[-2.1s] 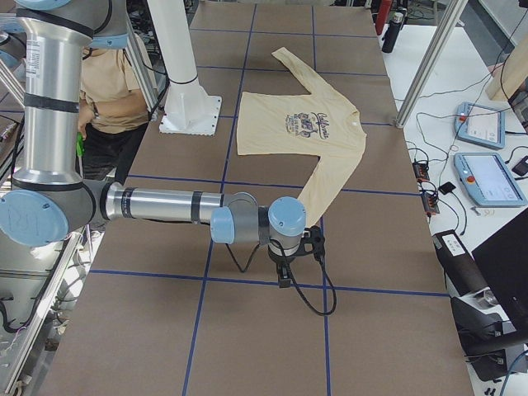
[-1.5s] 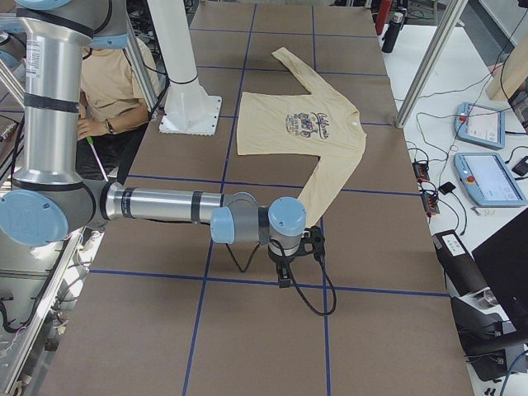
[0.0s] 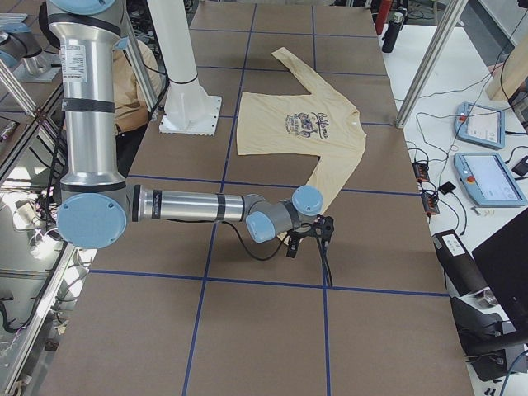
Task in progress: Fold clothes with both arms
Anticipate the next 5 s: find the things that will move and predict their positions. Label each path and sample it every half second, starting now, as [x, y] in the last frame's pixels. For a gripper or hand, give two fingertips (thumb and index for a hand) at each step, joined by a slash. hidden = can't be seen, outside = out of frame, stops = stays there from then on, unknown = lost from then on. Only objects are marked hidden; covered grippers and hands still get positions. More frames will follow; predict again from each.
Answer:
hand on the left: outside outside [67, 63]/[71, 59] [67, 63]/[71, 59] [67, 63]/[71, 59] [67, 63]/[71, 59] [68, 61]/[73, 57] [72, 61]/[78, 59] [76, 62]/[83, 62] [79, 62]/[87, 63] [80, 62]/[88, 63]
robot's right gripper: [295, 229]/[291, 252] [293, 227]/[285, 248] [293, 229]/[286, 249] [293, 232]/[286, 251] [291, 239]/[289, 245] [292, 234]/[292, 234] [303, 200]/[303, 201] [325, 148]/[325, 148] [328, 105]/[328, 106] [326, 79]/[326, 79] [317, 75]/[317, 76]

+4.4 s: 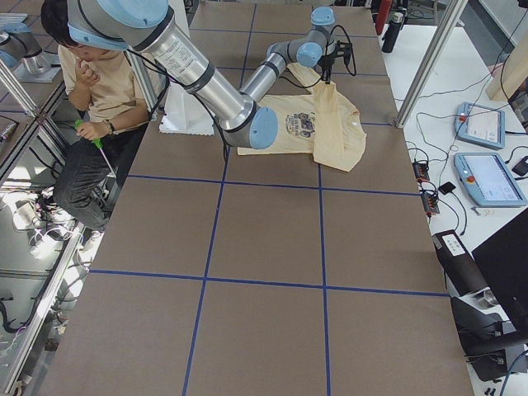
hand on the left: [79, 62]/[87, 64] [80, 62]/[88, 63] [80, 62]/[89, 63] [81, 63]/[90, 63] [76, 63]/[85, 62] [70, 63]/[79, 62] [65, 64]/[74, 62] [65, 64]/[73, 62] [64, 65]/[72, 65] [70, 82]/[77, 85] [83, 115]/[86, 122]
robot's left gripper: outside/[301, 2] outside/[301, 2] outside/[301, 2] outside/[302, 3] [301, 18]/[296, 22] [286, 34]/[283, 37] [281, 41]/[278, 44] [281, 45]/[279, 48] [286, 48]/[283, 51] stops
robot's right gripper: [328, 84]/[328, 84] [319, 76]/[319, 76] [313, 75]/[313, 77] [314, 64]/[313, 77] [307, 78]/[304, 93] [301, 96]/[297, 112] [297, 112]/[293, 129] [293, 116]/[289, 133] stops

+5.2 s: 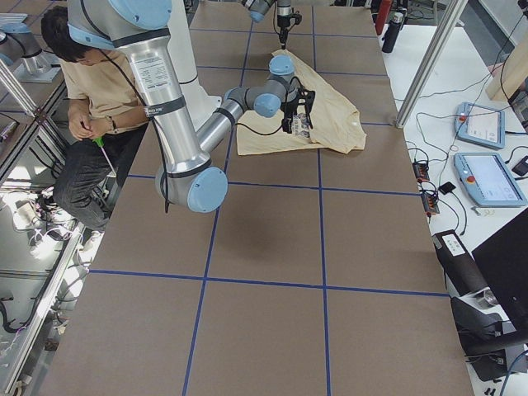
green-handled reacher stick: [105, 154] [106, 156] [107, 158] [95, 168] [71, 185] [62, 190] [60, 187] [58, 184] [60, 180] [63, 176] [65, 174]
hand on the left: [88, 128]/[90, 136] [87, 126]/[89, 135] [86, 123]/[89, 134] [85, 134]/[86, 145] [84, 156]/[81, 166] [84, 163]/[79, 173] [85, 162]/[80, 172] [85, 160]/[80, 171] [87, 160]/[83, 170] [90, 161]/[86, 170] [91, 161]/[87, 170]
hand on the right: [86, 123]/[84, 134] [87, 123]/[85, 133] [88, 123]/[85, 132] [89, 121]/[87, 130] [90, 117]/[90, 126] outside outside outside outside outside [125, 138]/[118, 148]
robot's left gripper: [283, 50]/[283, 50] [288, 47]/[288, 47] [308, 58]/[308, 58] [323, 81]/[323, 81] [333, 99]/[333, 99] [336, 110]/[336, 110] [335, 113]/[338, 115] [327, 102]/[335, 104] [316, 83]/[322, 83] [309, 73]/[315, 72] [310, 70]/[316, 69]
robot's right gripper: [295, 116]/[290, 133] [294, 122]/[289, 139] [298, 149]/[296, 167] [306, 176]/[305, 194] [310, 188]/[309, 207] [311, 190]/[310, 209] [311, 190]/[310, 209] [308, 174]/[303, 193] [293, 150]/[282, 167] [263, 140]/[249, 154] [249, 141]/[236, 153]

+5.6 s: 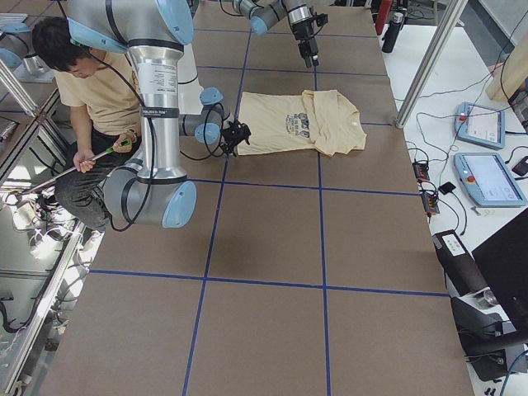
green-handled reacher stick: [66, 172] [66, 173] [68, 173] [68, 174] [68, 174] [67, 176] [66, 178] [66, 179] [63, 179] [53, 183] [50, 185]
hand on the left: [91, 161]/[86, 171] [95, 162]/[90, 170] [98, 162]/[93, 171] [100, 164]/[95, 173] [101, 165]/[96, 174] [100, 166]/[95, 174] [99, 166]/[94, 175] [98, 166]/[93, 175] [94, 164]/[90, 173] [85, 160]/[82, 167] [91, 159]/[89, 165]
hand on the right: [121, 138]/[115, 148] [127, 144]/[119, 153] [130, 144]/[123, 153] outside outside outside outside outside outside [97, 152]/[96, 163] [92, 156]/[90, 166]
robot's left gripper: [310, 69]/[316, 67] [309, 68]/[315, 67] [308, 69]/[314, 68] [301, 70]/[307, 69] [272, 75]/[277, 77] [249, 82]/[255, 87] [240, 87]/[245, 93] [234, 92]/[237, 97] [233, 93]/[237, 98] [236, 94]/[240, 99] [238, 95]/[241, 100]
robot's right gripper: [248, 145]/[236, 156] [247, 147]/[236, 157] [243, 151]/[240, 154] [242, 148]/[242, 148] [232, 146]/[232, 146] [226, 145]/[226, 145] [226, 147]/[226, 147] stops

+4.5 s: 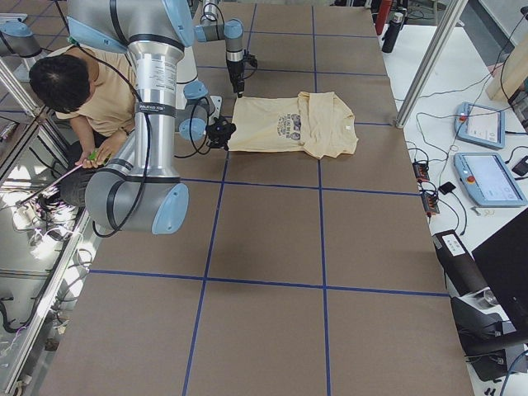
yellow long-sleeve shirt: [293, 125] [293, 125] [293, 125] [292, 124] [289, 121] [288, 120] [290, 121] [291, 122] [296, 122] [302, 122] [305, 122]
hand on the left: [85, 160]/[82, 167] [91, 159]/[90, 165] [96, 157]/[97, 164] [101, 156]/[103, 162] [101, 154]/[105, 161] [104, 155]/[108, 163] [112, 159]/[115, 167] [120, 163]/[121, 172] [123, 166]/[124, 175] stops
hand on the right: [97, 152]/[96, 163] [91, 156]/[90, 166] [85, 161]/[84, 170] [81, 164]/[80, 172] [80, 161]/[79, 169] [79, 159]/[78, 167] [78, 158]/[78, 166] stops
robot's left gripper: [236, 94]/[240, 99] [238, 95]/[241, 100] [239, 97]/[241, 100] [240, 98]/[240, 98] [237, 86]/[237, 86] [232, 78]/[232, 78] [227, 73]/[227, 73] [243, 73]/[243, 73] [267, 71]/[267, 71] [284, 69]/[284, 69] [306, 74]/[306, 74]
robot's right gripper: [227, 150]/[227, 150] [227, 150]/[227, 150] [227, 150]/[227, 150] [227, 150]/[227, 150] [229, 144]/[228, 145] [220, 135]/[220, 135] [213, 131]/[213, 131] [237, 131]/[237, 131] [279, 131]/[279, 131] [306, 136]/[306, 136] [324, 136]/[324, 136]

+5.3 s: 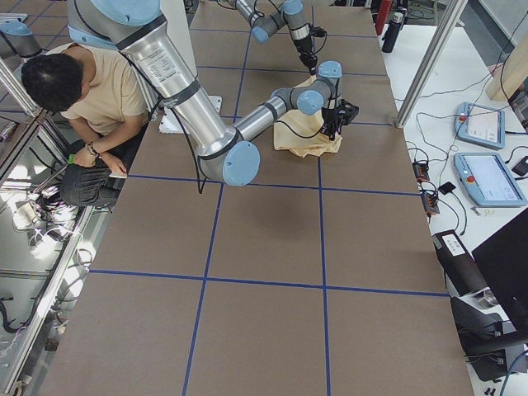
yellow long-sleeve shirt: [306, 122] [307, 124] [307, 124] [307, 124] [307, 124] [307, 124] [307, 124] [307, 124] [307, 124] [307, 124] [285, 133]
hand on the right: [75, 155]/[75, 163] [74, 154]/[74, 163] [73, 153]/[72, 161] [72, 153]/[72, 161] [73, 152]/[73, 161] [74, 152]/[74, 160] [79, 152]/[79, 161] [88, 154]/[87, 162] [95, 154]/[94, 163] [100, 155]/[98, 163] [101, 155]/[98, 163]
robot's left gripper: [313, 76]/[313, 76] [317, 82]/[317, 82] [320, 83]/[320, 83] [320, 83]/[323, 84] [322, 79]/[326, 80] [323, 74]/[326, 74] [323, 72]/[326, 73] [323, 72]/[326, 72] [324, 71]/[327, 72] [323, 71]/[327, 71] [321, 68]/[324, 68]
robot's right gripper: [331, 140]/[331, 140] [332, 145]/[332, 145] [333, 147]/[333, 147] [337, 144]/[334, 147] [341, 141]/[334, 150] [329, 142]/[321, 152] [299, 135]/[290, 145] [289, 139]/[279, 149] [286, 143]/[279, 150] [282, 144]/[282, 144] [255, 139]/[255, 139]

